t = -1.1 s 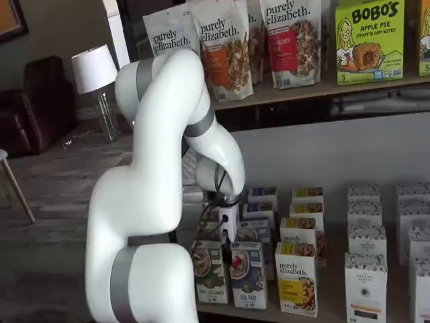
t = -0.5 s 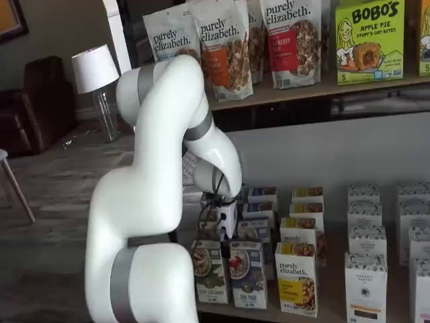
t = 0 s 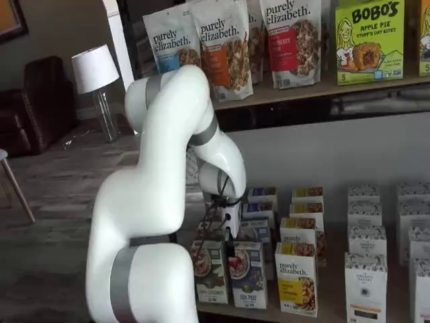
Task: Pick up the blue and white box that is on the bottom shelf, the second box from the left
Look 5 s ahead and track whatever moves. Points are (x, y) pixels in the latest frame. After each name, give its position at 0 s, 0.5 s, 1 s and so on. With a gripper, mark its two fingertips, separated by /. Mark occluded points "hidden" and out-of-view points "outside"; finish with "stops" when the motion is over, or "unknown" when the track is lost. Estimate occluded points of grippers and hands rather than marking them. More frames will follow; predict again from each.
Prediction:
gripper: (231, 254)/(236, 233) (235, 255)/(239, 234) (237, 256)/(241, 236) (239, 258)/(244, 238) (241, 261)/(245, 241) (241, 264)/(245, 245) (241, 263)/(244, 246) (241, 263)/(244, 249) (241, 262)/(244, 250) (241, 262)/(244, 251) (238, 264)/(241, 253)

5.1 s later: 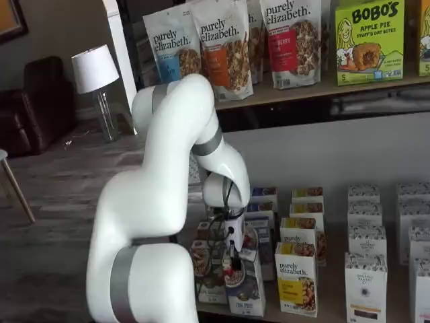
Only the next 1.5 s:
blue and white Flax Plus box: (244, 282) (240, 282) (231, 275) (224, 265)
gripper: (237, 265)/(240, 254) (233, 266)/(235, 255) (224, 257)/(227, 246) (215, 243)/(218, 232)

